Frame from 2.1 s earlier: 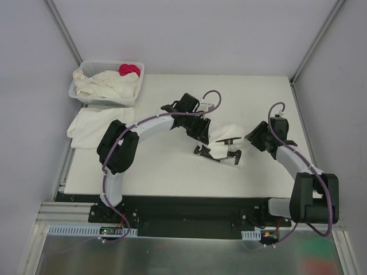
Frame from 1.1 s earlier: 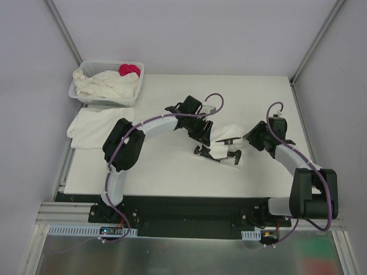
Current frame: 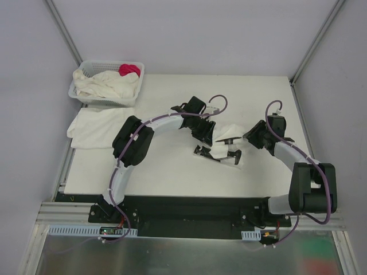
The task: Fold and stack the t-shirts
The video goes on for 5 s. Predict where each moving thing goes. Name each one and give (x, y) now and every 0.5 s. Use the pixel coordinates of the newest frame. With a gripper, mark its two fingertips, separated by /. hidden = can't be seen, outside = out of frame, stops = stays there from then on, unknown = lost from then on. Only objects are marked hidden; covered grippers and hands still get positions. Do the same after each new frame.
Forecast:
white t-shirt with black print: (221, 144) (221, 143) (221, 141) (217, 129) (214, 116) (215, 117) (215, 118) (214, 125) (212, 135) (211, 141) (210, 147)
robot's left gripper: (208, 143)/(212, 145) (209, 143)/(212, 145) (211, 130)/(212, 130) (206, 118)/(206, 119) (198, 108)/(199, 108) (195, 111)/(196, 111) (192, 114)/(193, 114) (190, 121)/(191, 121) (186, 140)/(187, 140) (184, 156)/(185, 157) (181, 168)/(182, 168)
robot's right gripper: (244, 136)/(248, 140) (244, 138)/(244, 138) (243, 135)/(243, 135) (239, 119)/(239, 119) (232, 103)/(232, 103) (234, 107)/(234, 107) (235, 111)/(235, 111) (242, 124)/(242, 124) (241, 145)/(241, 145) (239, 162)/(239, 162) (233, 175)/(233, 175)

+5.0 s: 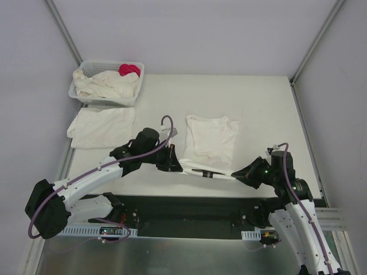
white t-shirt with black print: (210, 147) (209, 153) (207, 156) (205, 159) (205, 152) (207, 142) (208, 136) (209, 133) (210, 130) (210, 128) (211, 125)
robot's left gripper: (181, 168)/(182, 168) (182, 173)/(182, 173) (181, 173)/(185, 173) (185, 167)/(188, 168) (188, 157)/(191, 158) (181, 145)/(184, 146) (179, 144)/(182, 145) (179, 144)/(182, 145) (180, 141)/(183, 142) (181, 140)/(184, 141) (180, 136)/(183, 137)
robot's right gripper: (233, 175)/(233, 175) (235, 164)/(240, 170) (226, 145)/(226, 146) (210, 132)/(210, 132) (206, 129)/(206, 129) (210, 108)/(210, 108) (213, 96)/(213, 97) (216, 100)/(217, 102) (204, 126)/(206, 128) (206, 118)/(207, 120) (219, 97)/(220, 100)

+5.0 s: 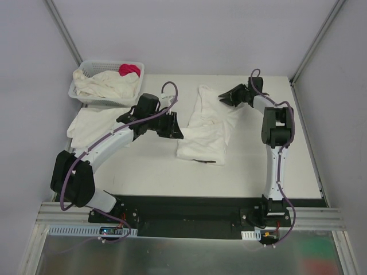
robot's left gripper: (180, 136)/(183, 137) (180, 137)/(183, 137) (179, 128)/(182, 129) (177, 126)/(180, 125) (178, 135)/(182, 134) (174, 132)/(178, 131) (174, 132)/(179, 131) (179, 130)/(184, 129) (185, 133)/(189, 132) (186, 134)/(188, 133) (188, 133)/(189, 133)
robot's right gripper: (219, 97)/(220, 100) (223, 112)/(225, 118) (224, 125)/(226, 131) (221, 127)/(223, 134) (221, 130)/(223, 136) (223, 129)/(225, 135) (224, 129)/(226, 135) (223, 126)/(225, 132) (220, 127)/(222, 133) (219, 131)/(219, 131) (218, 131)/(220, 134)

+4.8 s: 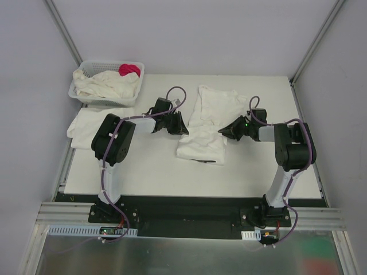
robot's left gripper: (188, 133)/(189, 133) (188, 133)/(189, 133) (188, 133)/(189, 133) (188, 133)/(189, 133) (187, 129)/(188, 128) (190, 117)/(192, 117) (192, 117)/(193, 117) (197, 110)/(198, 110) (197, 113)/(198, 113) (199, 112)/(201, 112) (205, 110)/(207, 110)
robot's right gripper: (219, 131)/(219, 132) (220, 129)/(222, 133) (219, 125)/(221, 128) (218, 128)/(218, 128) (217, 128)/(217, 128) (216, 131)/(216, 131) (219, 128)/(219, 128) (221, 130)/(221, 130) (221, 131)/(221, 131) (223, 132)/(223, 132) (227, 134)/(227, 134)

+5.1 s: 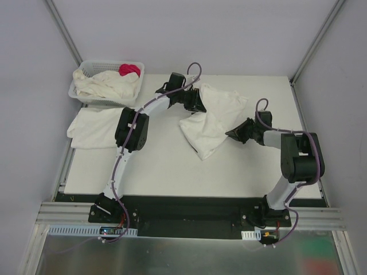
white t-shirt with black print: (214, 119) (214, 119) (213, 120) (213, 120) (214, 120) (223, 122) (225, 125) (217, 132) (213, 135) (213, 135) (213, 130)
robot's left gripper: (205, 111)/(207, 111) (204, 114)/(206, 114) (198, 116)/(205, 115) (193, 118)/(201, 118) (192, 118)/(200, 118) (192, 120)/(200, 120) (192, 120)/(200, 120) (192, 122)/(199, 122) (193, 120)/(200, 120) (193, 117)/(200, 118) (194, 112)/(201, 112)
robot's right gripper: (227, 134)/(227, 134) (229, 130)/(230, 133) (229, 118)/(230, 121) (204, 120)/(205, 122) (200, 119)/(201, 120) (215, 123)/(215, 124) (218, 126)/(218, 126) (204, 135)/(205, 136) (211, 126)/(212, 127) (209, 115)/(211, 117) (207, 108)/(208, 109)

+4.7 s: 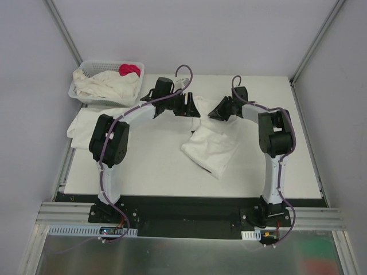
white t-shirt with black print: (213, 135) (213, 125) (213, 115) (213, 115) (213, 115) (213, 115) (213, 115) (213, 115) (213, 115) (214, 116) (216, 118)
robot's left gripper: (193, 115)/(200, 115) (193, 110)/(200, 110) (188, 119)/(195, 119) (182, 121)/(190, 122) (175, 112)/(184, 113) (175, 118)/(183, 119) (179, 125)/(186, 126) (183, 128)/(189, 129) (186, 131)/(188, 131) (188, 135)/(189, 135) (194, 148)/(194, 148)
robot's right gripper: (209, 115)/(211, 117) (206, 103)/(207, 105) (209, 94)/(212, 98) (218, 94)/(224, 100) (215, 129)/(222, 134) (216, 136)/(223, 141) (215, 145)/(222, 150) stops

